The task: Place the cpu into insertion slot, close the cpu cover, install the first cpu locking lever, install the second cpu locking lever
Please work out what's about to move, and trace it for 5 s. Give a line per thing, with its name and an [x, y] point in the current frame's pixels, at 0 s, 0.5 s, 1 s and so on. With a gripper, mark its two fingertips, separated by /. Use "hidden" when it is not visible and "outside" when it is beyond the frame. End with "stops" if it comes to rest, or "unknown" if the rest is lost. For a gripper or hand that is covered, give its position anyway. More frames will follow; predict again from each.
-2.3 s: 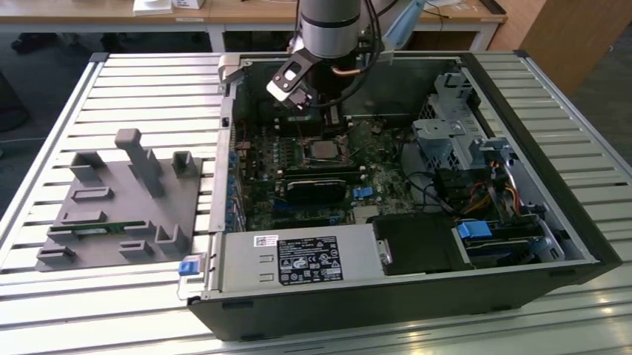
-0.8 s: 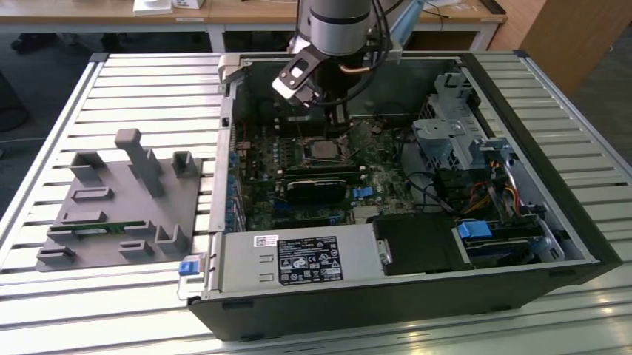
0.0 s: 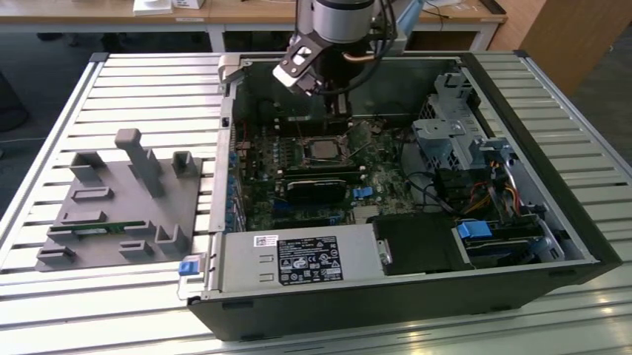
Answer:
gripper: [332, 134]/[332, 134] [337, 132]/[337, 132] [345, 131]/[345, 131] [346, 130]/[346, 129] [346, 130]/[346, 129] [347, 130]/[346, 130] [350, 130]/[350, 129] [352, 130]/[352, 129] [355, 130]/[355, 129] [359, 130]/[359, 130] [362, 131]/[362, 130]

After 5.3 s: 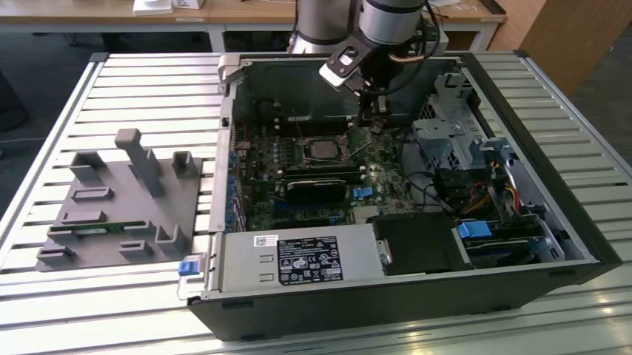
gripper: [363, 131]/[363, 131] [367, 130]/[367, 130] [371, 130]/[371, 129] [375, 130]/[375, 129] [378, 130]/[378, 130] [379, 132]/[379, 132] [378, 134]/[378, 133] [376, 134]/[376, 134] [373, 134]/[373, 134] [370, 134]/[370, 134] [368, 134]/[368, 134]

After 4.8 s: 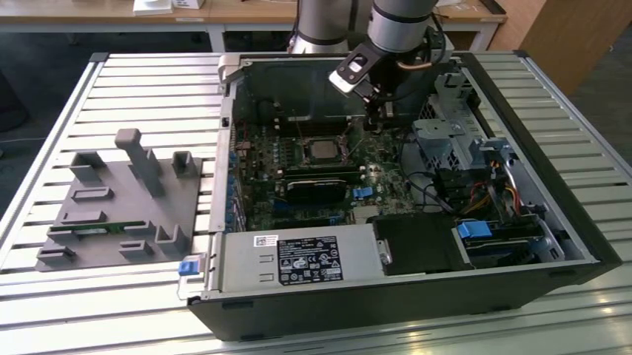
metal CPU socket cover: [353, 138] [351, 138] [349, 137] [348, 137] [347, 137] [346, 136] [346, 136] [344, 136] [343, 136] [342, 136] [333, 143]
gripper: [369, 134]/[369, 134] [367, 135]/[367, 134] [365, 135]/[365, 135] [363, 135]/[363, 135] [361, 135]/[361, 135] [359, 135]/[359, 135] [358, 136]/[358, 135] [356, 136]/[356, 135] stops

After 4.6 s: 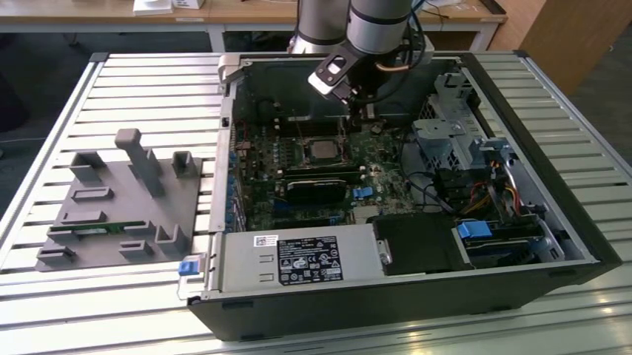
metal CPU socket cover: [342, 136] [331, 145] [324, 150] stops
gripper: [353, 136]/[353, 136] [352, 136]/[352, 136] [351, 136]/[351, 136] [350, 136]/[349, 136] [348, 137]/[348, 137] [346, 137]/[346, 137] [342, 137]/[342, 137] [339, 138]/[339, 137] [333, 138]/[333, 138] [330, 138]/[330, 138] [326, 139]/[326, 139]

